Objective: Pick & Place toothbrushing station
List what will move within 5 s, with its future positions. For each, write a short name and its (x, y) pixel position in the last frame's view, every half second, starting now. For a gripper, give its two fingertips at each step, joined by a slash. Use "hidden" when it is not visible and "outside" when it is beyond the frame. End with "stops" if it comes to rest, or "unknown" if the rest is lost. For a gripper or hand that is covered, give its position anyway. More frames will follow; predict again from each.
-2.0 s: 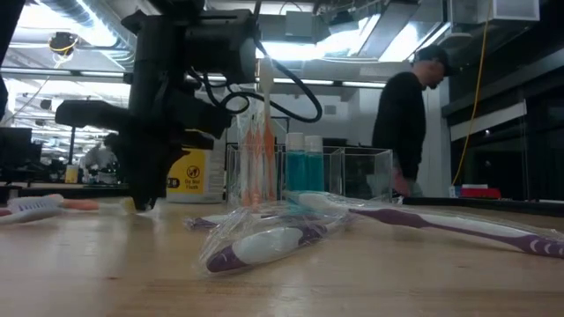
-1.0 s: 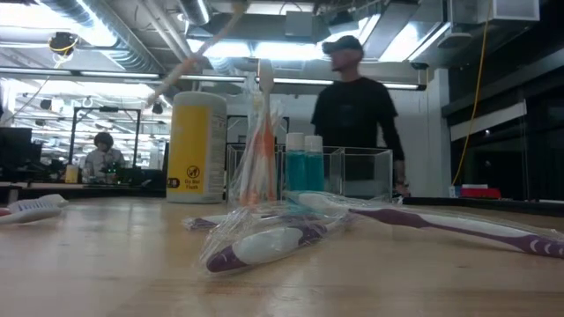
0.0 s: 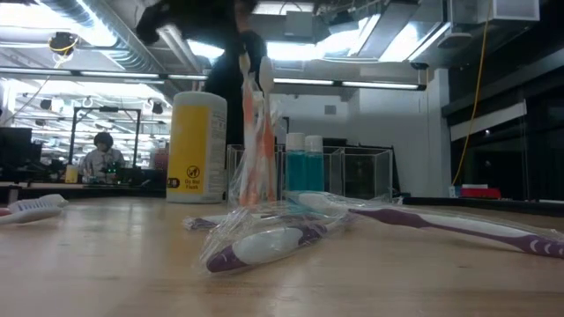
orange and white toothbrush: (248, 119) (249, 145) (240, 147) stops
orange and white toothbrush: (4, 212) (4, 212) (4, 212) (4, 212) (4, 212) (4, 212) (40, 177) (76, 142) (116, 114) (177, 118) (238, 122)
robot's left gripper: (242, 54)/(242, 54) (231, 43)/(241, 38) (191, 58)/(209, 49) (24, 130)/(49, 128) outside/(16, 181) outside/(12, 205) outside (9, 208)/(12, 208) (168, 83)/(170, 82) (213, 54)/(214, 53) (236, 78)/(237, 77)

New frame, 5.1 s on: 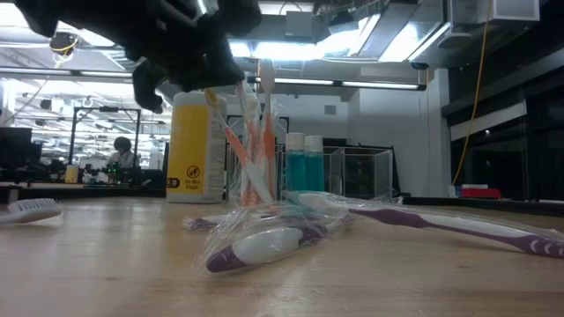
orange and white toothbrush: (250, 123) (258, 142) (259, 146) stops
purple and white toothbrush: (18, 215) (18, 215) (18, 215) (18, 215) (18, 215) (17, 214) (24, 210) (44, 202) (70, 225) (75, 232) (75, 232)
robot's left gripper: (241, 78)/(242, 77) (265, 95)/(272, 91) (247, 39)/(260, 29) (117, 31)/outside outside outside outside (14, 229)/(15, 229) (88, 163)/(88, 163) outside outside

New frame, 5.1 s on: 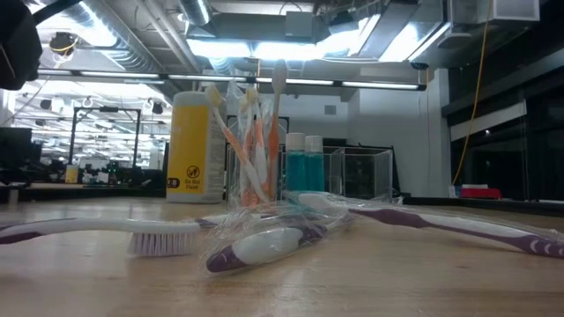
purple and white toothbrush: (75, 232) (65, 225) (56, 220) (74, 138) hidden hidden hidden hidden hidden hidden hidden
robot's left gripper: outside outside outside (8, 210)/(9, 209) outside outside outside outside outside outside outside

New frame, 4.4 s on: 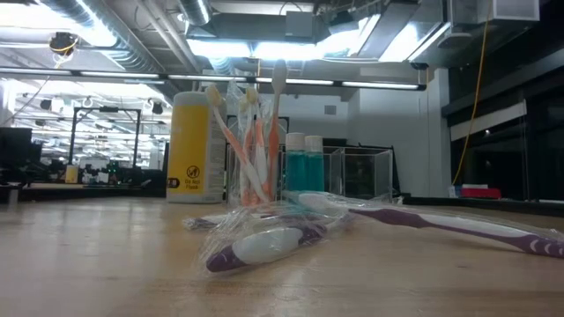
purple and white toothbrush: hidden hidden hidden hidden hidden hidden (358, 148) (355, 149) (349, 162) stops
robot's left gripper: outside outside outside outside outside outside outside outside (165, 101)/(175, 64) outside outside
robot's right gripper: outside outside outside outside outside (355, 65)/(356, 67) (343, 101)/(343, 105) (361, 84)/(360, 106) (447, 38)/(438, 69) (497, 171)/(490, 194) (487, 222)/(489, 239)

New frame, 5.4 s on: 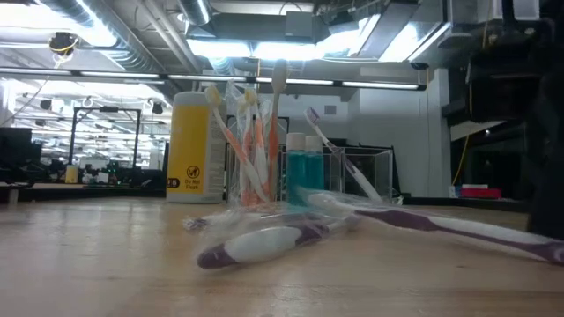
robot's right gripper: (534, 222)/(529, 245) (547, 230)/(546, 233) outside outside outside outside outside outside outside outside outside

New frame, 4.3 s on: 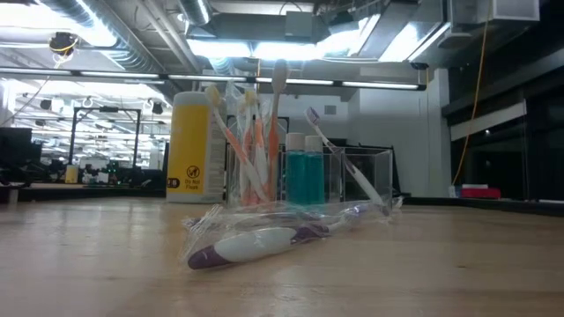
plastic-wrapped purple toothbrush: hidden hidden hidden (370, 104) (374, 122) (372, 140) (372, 151) stops
robot's left gripper: outside outside (354, 30)/(355, 30) (368, 72)/(369, 72) (369, 86)/(381, 79) (360, 63)/(382, 50) (351, 41)/(370, 27) (339, 5)/outside outside outside outside
robot's right gripper: outside outside outside outside outside outside outside outside (447, 53)/(456, 78) (429, 135)/(440, 149) (405, 158)/(417, 169)

